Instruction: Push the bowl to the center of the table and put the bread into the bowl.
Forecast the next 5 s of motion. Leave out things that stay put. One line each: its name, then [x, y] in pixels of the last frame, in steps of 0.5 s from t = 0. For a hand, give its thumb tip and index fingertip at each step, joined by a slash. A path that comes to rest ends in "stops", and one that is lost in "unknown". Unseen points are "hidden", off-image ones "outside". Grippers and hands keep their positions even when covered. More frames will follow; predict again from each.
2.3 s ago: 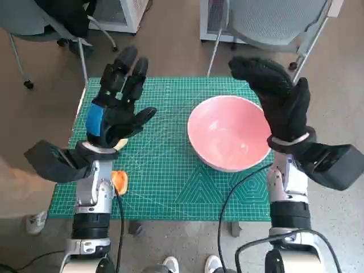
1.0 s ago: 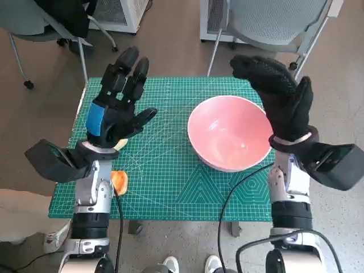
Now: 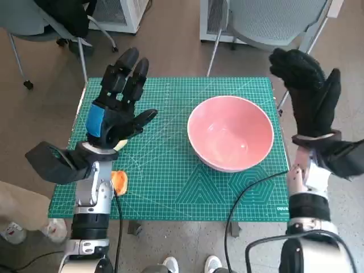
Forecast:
pink bowl: [230, 134] [230, 134] [230, 134] [230, 134] [230, 134] [230, 134] [227, 134] [220, 136] [211, 139] [202, 142] [195, 144]
hand on the left: [156, 111]/[145, 60] [156, 112]/[145, 61] [155, 112]/[144, 61] [154, 113]/[143, 62] [154, 113]/[143, 63] [152, 115]/[140, 65] [151, 116]/[138, 67] [148, 117]/[135, 67] [146, 118]/[133, 69] [143, 118]/[129, 69] [141, 118]/[127, 70]
hand on the right: [336, 71]/[275, 52] [337, 69]/[288, 60] [330, 76]/[295, 73] [326, 84]/[296, 84] [321, 93]/[293, 93] [310, 98]/[283, 99] [297, 100]/[272, 101] [285, 101]/[261, 102] [274, 100]/[250, 102] [262, 98]/[239, 100] [253, 96]/[229, 98]

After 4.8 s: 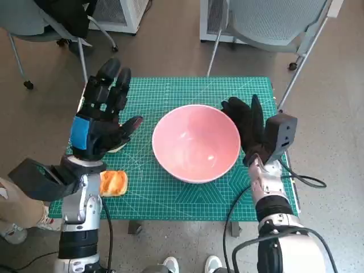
hand on the left: [141, 118]/[127, 69] [140, 118]/[126, 70] [140, 118]/[125, 70] [139, 118]/[124, 69] [139, 119]/[125, 69] [140, 120]/[128, 68] [129, 153]/[121, 80] [101, 190]/[100, 115] [105, 207]/[112, 140] [105, 212]/[120, 150] [105, 208]/[119, 152]
hand on the right: [255, 96]/[231, 99] [248, 96]/[225, 99] [247, 95]/[224, 98] [257, 81]/[221, 77] [269, 75]/[217, 63] [277, 87]/[216, 69] [276, 88]/[211, 69] [276, 89]/[210, 69] [274, 91]/[208, 73] stops

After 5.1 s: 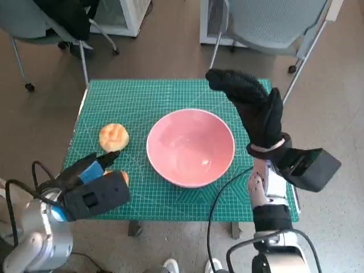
long striped bread: [103, 183] [103, 183] [103, 183] hidden [106, 175] hidden [109, 168] [118, 149] [141, 129] [162, 121] [181, 122]
hand on the left: [105, 208]/[119, 152] [107, 203]/[117, 155] [109, 197]/[116, 156] [110, 190]/[117, 156] [110, 189]/[119, 159] [109, 189]/[119, 160] [111, 185]/[124, 155] [119, 167]/[138, 132] [140, 147]/[166, 112] [160, 139]/[187, 104] [179, 139]/[205, 104]
hand on the right: [275, 89]/[209, 73] [276, 89]/[208, 73] [276, 89]/[208, 73] [278, 89]/[209, 73] [277, 89]/[209, 73] [277, 89]/[209, 74] [278, 90]/[210, 74] [279, 89]/[212, 74] [281, 89]/[214, 73] [285, 90]/[217, 73] [289, 90]/[221, 72]

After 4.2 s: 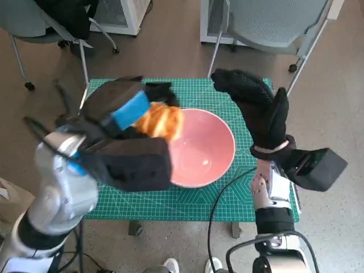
long striped bread: [151, 121] [170, 122] [189, 122] [191, 141] [184, 163] [190, 147] [191, 143] stops
hand on the left: [149, 139]/[177, 104] [168, 139]/[194, 104] [187, 139]/[212, 104] [195, 139]/[218, 98] [186, 138]/[207, 88] [138, 130]/[160, 73] [110, 137]/[125, 76] [108, 142]/[115, 83] [109, 144]/[115, 91] [111, 145]/[117, 98] [113, 145]/[120, 103]
hand on the right: [282, 89]/[214, 73] [287, 90]/[218, 72] [291, 90]/[222, 71] [293, 91]/[225, 71] [294, 91]/[225, 71] [293, 91]/[225, 71] [290, 91]/[224, 72] [288, 91]/[222, 73] [288, 91]/[223, 74] [289, 91]/[223, 74] [291, 90]/[225, 74]

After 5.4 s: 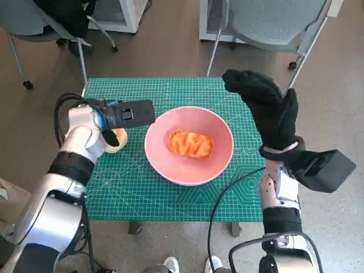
round bread bun: [114, 137] [114, 137] [114, 137] [114, 137] hidden hidden [111, 140] [111, 141] [110, 141] [111, 121] [112, 104]
hand on the left: [117, 144]/[125, 106] [117, 150]/[124, 110] [115, 153]/[122, 113] [117, 152]/[123, 115] [116, 150]/[123, 117] [115, 150]/[124, 121] [115, 151]/[124, 123] [115, 153]/[123, 124] [116, 153]/[122, 124] [115, 135]/[126, 105] [114, 120]/[131, 92]

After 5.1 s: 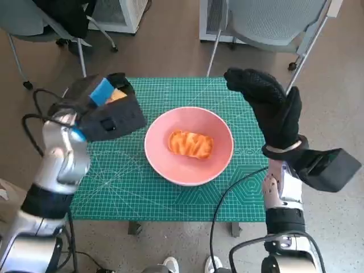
round bread bun: [113, 103] [117, 101] [150, 114] [179, 124] [181, 127] [194, 143] [196, 156] [181, 164] [178, 165] stops
hand on the left: [114, 119]/[133, 92] [113, 118]/[134, 86] [151, 132]/[168, 98] [176, 140]/[198, 113] [178, 143]/[200, 117] [186, 140]/[208, 104] [182, 130]/[196, 86] [159, 108]/[152, 59] [152, 105]/[141, 53] [149, 106]/[138, 51] [147, 106]/[136, 50]
hand on the right: [295, 88]/[227, 73] [289, 89]/[224, 75] [289, 90]/[224, 75] [295, 90]/[227, 75] [299, 91]/[230, 74] [300, 90]/[232, 73] [301, 90]/[232, 72] [301, 89]/[231, 70] [301, 88]/[229, 67] [300, 87]/[226, 64] [299, 85]/[225, 61]

